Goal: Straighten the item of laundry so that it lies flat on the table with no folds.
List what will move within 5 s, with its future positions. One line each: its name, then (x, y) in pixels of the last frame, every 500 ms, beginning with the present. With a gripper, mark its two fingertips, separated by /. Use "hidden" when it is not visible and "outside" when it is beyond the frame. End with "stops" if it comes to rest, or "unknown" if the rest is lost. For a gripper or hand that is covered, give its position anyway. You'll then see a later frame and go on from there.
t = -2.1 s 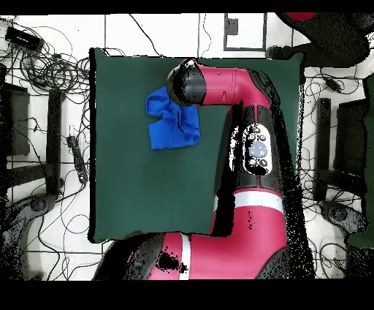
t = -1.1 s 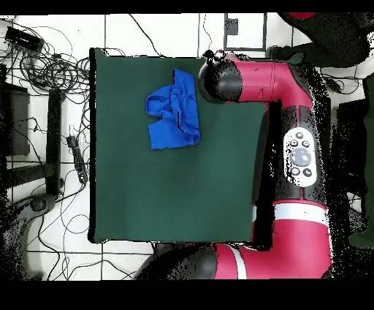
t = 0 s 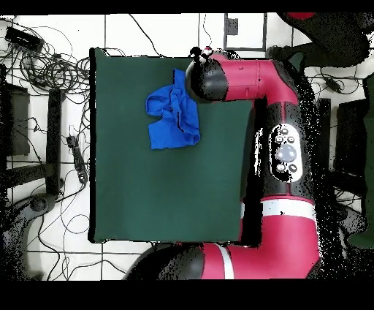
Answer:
gripper: (214, 51)/(226, 58) (195, 54)/(207, 59) (186, 73)/(197, 78) (195, 84)/(206, 89) (187, 83)/(198, 88) (175, 84)/(186, 87) (173, 83)/(185, 87) (173, 81)/(185, 85) (170, 79)/(182, 83) (164, 82)/(176, 85) (165, 89)/(177, 92)

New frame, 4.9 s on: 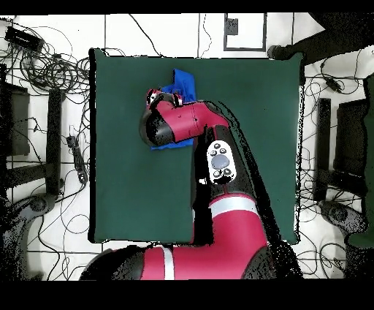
blue cloth garment: (175, 113) (175, 113) (175, 113) (174, 114) (174, 114) (174, 115) (174, 115) (174, 115) (174, 115) (170, 115) (165, 115)
gripper: (164, 88)/(176, 91) (171, 90)/(183, 93) (174, 89)/(186, 92) (178, 101)/(189, 104) (183, 106)/(194, 110) (182, 106)/(192, 110) (179, 106)/(190, 110) (178, 106)/(189, 110) (177, 106)/(187, 110) (167, 107)/(178, 111) (156, 109)/(167, 112)

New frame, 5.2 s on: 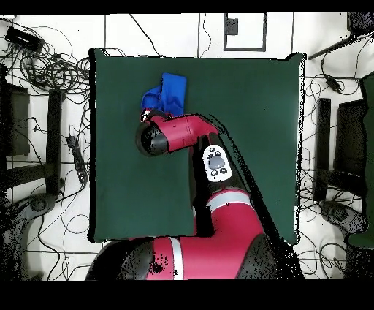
gripper: (156, 109)/(166, 112) (156, 108)/(167, 111) (167, 105)/(178, 108) (174, 101)/(185, 105) (174, 99)/(186, 103) (173, 99)/(184, 104) (159, 100)/(171, 103) (149, 101)/(161, 105) stops

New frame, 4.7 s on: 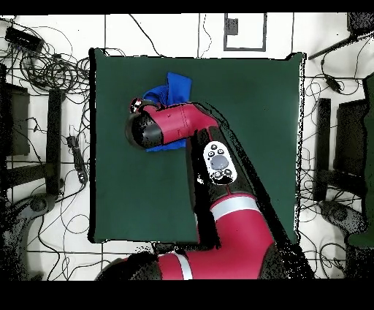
gripper: (147, 100)/(158, 103) (147, 101)/(159, 104) (145, 102)/(157, 104) (147, 103)/(158, 105) (149, 104)/(160, 105) (154, 106)/(165, 107) (152, 107)/(163, 108) (151, 109)/(162, 110) (151, 111)/(162, 112) stops

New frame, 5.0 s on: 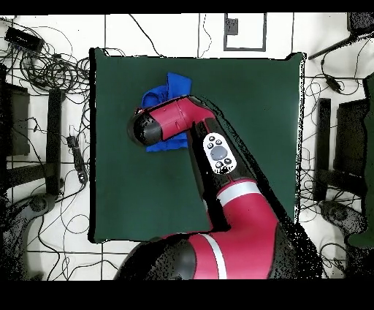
gripper: (150, 112)/(161, 114) (146, 111)/(158, 113) (145, 109)/(157, 111) (147, 107)/(159, 109) (150, 103)/(161, 105) (151, 99)/(163, 102) (148, 97)/(160, 100) (143, 96)/(155, 96) (145, 95)/(157, 93) (150, 94)/(161, 92) (150, 94)/(162, 92)

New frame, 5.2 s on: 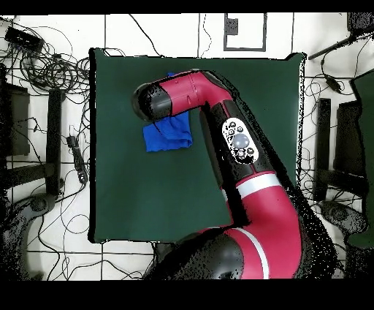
gripper: (150, 93)/(162, 91) (150, 91)/(162, 88) (149, 90)/(161, 88) (148, 90)/(160, 87) (148, 91)/(160, 88) (149, 92)/(161, 89) (149, 96)/(160, 93) (150, 96)/(161, 94) (154, 97)/(166, 94) stops

